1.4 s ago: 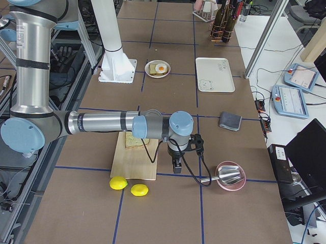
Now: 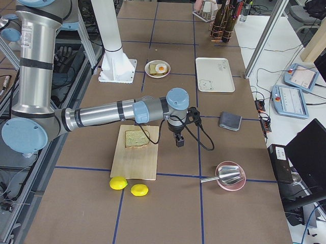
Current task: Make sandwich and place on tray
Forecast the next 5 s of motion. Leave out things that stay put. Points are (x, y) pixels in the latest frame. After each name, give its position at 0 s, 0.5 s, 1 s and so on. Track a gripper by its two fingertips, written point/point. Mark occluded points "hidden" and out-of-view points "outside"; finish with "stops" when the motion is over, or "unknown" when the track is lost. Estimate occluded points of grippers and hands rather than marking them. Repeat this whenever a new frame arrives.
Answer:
plain bread slice: (137, 139) (137, 139) (137, 139) (137, 139) (137, 139) (137, 139) (138, 136) (142, 128) (145, 121) (158, 99) (160, 82)
robot's right gripper: (173, 129)/(178, 145) (162, 125)/(165, 139) (152, 131)/(155, 145) (147, 137)/(149, 148) (145, 140)/(147, 148) (144, 141)/(146, 147) (144, 143)/(145, 144) (144, 137)/(144, 138) (152, 123)/(152, 123) (168, 100)/(168, 100) (172, 77)/(172, 78)

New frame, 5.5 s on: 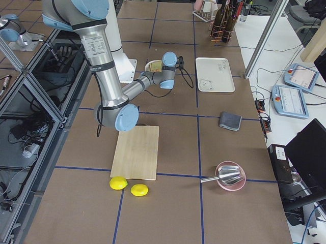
robot's left gripper: outside outside outside outside outside outside outside outside (190, 2)/(184, 5) (181, 21)/(177, 22) (172, 38)/(169, 39)
robot's right gripper: (166, 68)/(166, 68) (166, 66)/(166, 66) (165, 67)/(165, 68) (164, 68)/(164, 69) (170, 67)/(170, 75) (182, 72)/(181, 83) (191, 91)/(193, 102) (191, 120)/(196, 133) (188, 144)/(192, 160) (179, 145)/(183, 162) (169, 145)/(171, 162)

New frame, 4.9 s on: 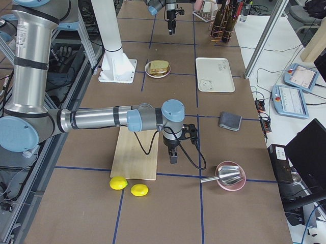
plain bread slice: (159, 66) (159, 66) (159, 66) (158, 67) (158, 67) (159, 67) (161, 64) (179, 60) (199, 61) (214, 64) (216, 69)
round white plate: (157, 69) (157, 69) (157, 69) (157, 69) (157, 70) (158, 70) (160, 67) (178, 63) (199, 63) (213, 65) (215, 71)
bread slice with fried egg: (158, 69) (158, 69) (158, 69) (158, 70) (158, 71) (158, 71) (161, 68) (179, 64) (199, 65) (214, 67) (216, 71)
robot's left gripper: (174, 35)/(171, 36) (166, 51)/(164, 53) (161, 60)/(160, 62) (159, 64)/(159, 65) (159, 64)/(159, 65) (159, 65)/(159, 65) (161, 62)/(161, 62) (179, 54)/(179, 54) (202, 55)/(202, 55) (214, 58)/(214, 59) (215, 63)/(215, 63)

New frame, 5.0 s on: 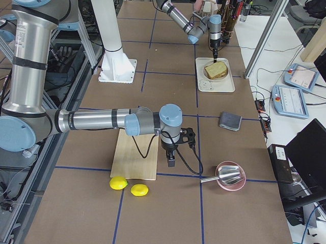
robot's left gripper: (215, 63)/(215, 64) (216, 64)/(216, 65) (217, 54)/(217, 58) (206, 38)/(204, 42) (203, 11)/(199, 16) outside/(187, 3) outside/(177, 0) stops

